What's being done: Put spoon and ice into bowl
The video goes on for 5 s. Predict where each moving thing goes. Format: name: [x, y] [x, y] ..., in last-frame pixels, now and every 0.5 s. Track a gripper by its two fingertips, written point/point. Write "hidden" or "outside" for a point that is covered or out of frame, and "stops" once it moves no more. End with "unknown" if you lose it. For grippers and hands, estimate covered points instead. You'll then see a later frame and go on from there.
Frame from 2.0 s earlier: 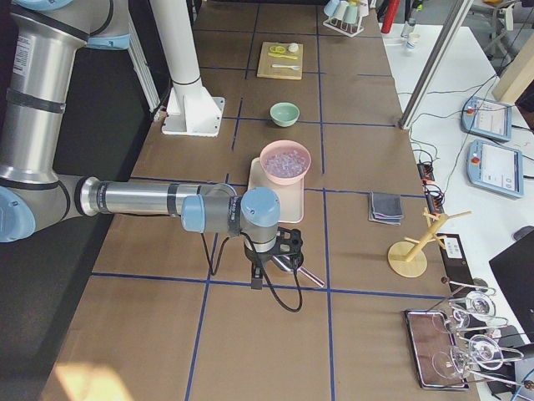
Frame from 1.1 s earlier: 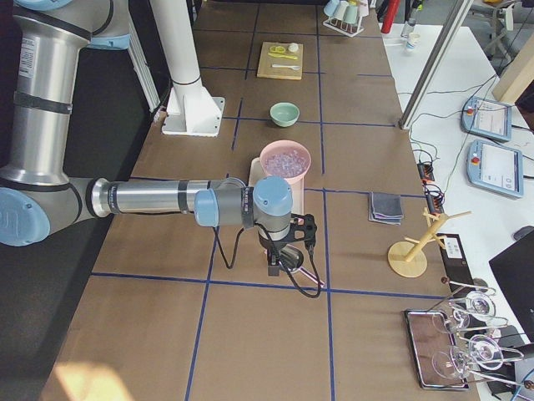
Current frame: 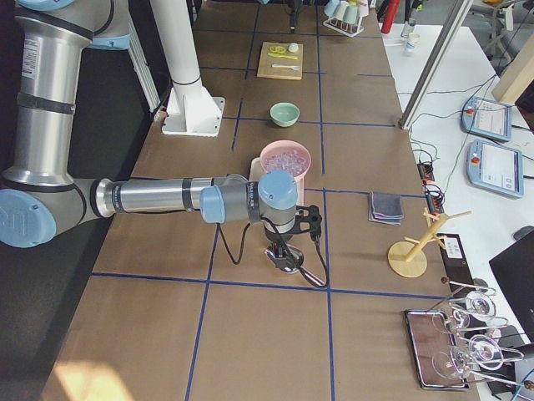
white spoon: [286, 67] [286, 67] [286, 67] [286, 67] [286, 67] [286, 67] [286, 66] [286, 66] [282, 77] [278, 92] [278, 106]
robot's left gripper: [295, 28]/[292, 35] [289, 50]/[286, 59] [292, 60]/[289, 69] [292, 62]/[289, 70] [291, 63]/[287, 71] [289, 65]/[286, 71] [288, 68]/[287, 70] [288, 67]/[287, 69] [283, 80]/[282, 81] [280, 95]/[279, 97] [281, 109]/[280, 111]

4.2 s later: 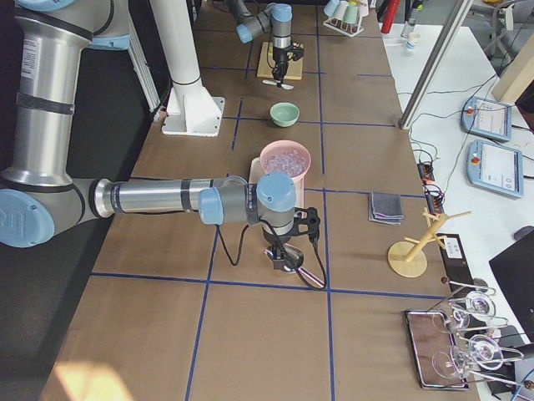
white spoon: [279, 84] [278, 98] [278, 112] [278, 112] [278, 112] [278, 112] [278, 112] hidden hidden hidden hidden
robot's left gripper: [280, 87]/[279, 88] [281, 104]/[280, 106] [282, 108]/[278, 113] [288, 95]/[281, 105] [299, 63]/[291, 72] [306, 24]/[301, 33] outside/[294, 3] outside stops
robot's right gripper: [278, 235]/[279, 263] [278, 235]/[279, 263] [278, 235]/[279, 263] [278, 234]/[280, 262] [282, 231]/[283, 259] [289, 223]/[292, 251] [299, 203]/[304, 229] [304, 172]/[311, 194] [303, 142]/[308, 163] [290, 143]/[294, 160] [284, 154]/[287, 168]

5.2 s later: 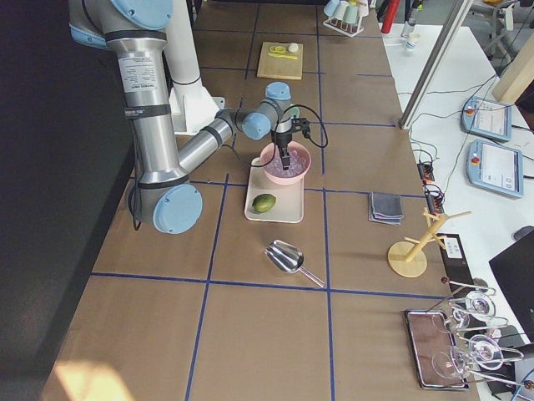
clear ice cube: [285, 170] [285, 170] [286, 156] [286, 141] [286, 131] [285, 124] [284, 118] [284, 116] [285, 118] [285, 119] hidden
robot's right gripper: [283, 157]/[286, 169] [282, 160]/[285, 170] [283, 164]/[284, 168] [287, 142]/[288, 146] [286, 116]/[285, 120] [288, 109]/[286, 112] [288, 110]/[286, 113] [286, 111]/[282, 116] [292, 105]/[285, 117] [311, 107]/[306, 119] [335, 132]/[337, 148]

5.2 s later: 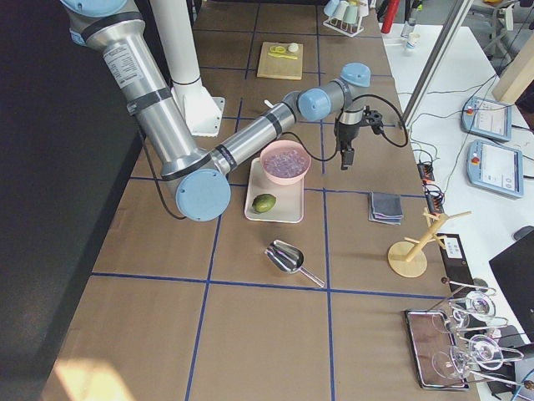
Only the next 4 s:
robot's right gripper: [338, 151]/[343, 169] [325, 207]/[335, 230] [293, 251]/[300, 279] [280, 263]/[283, 292] stops

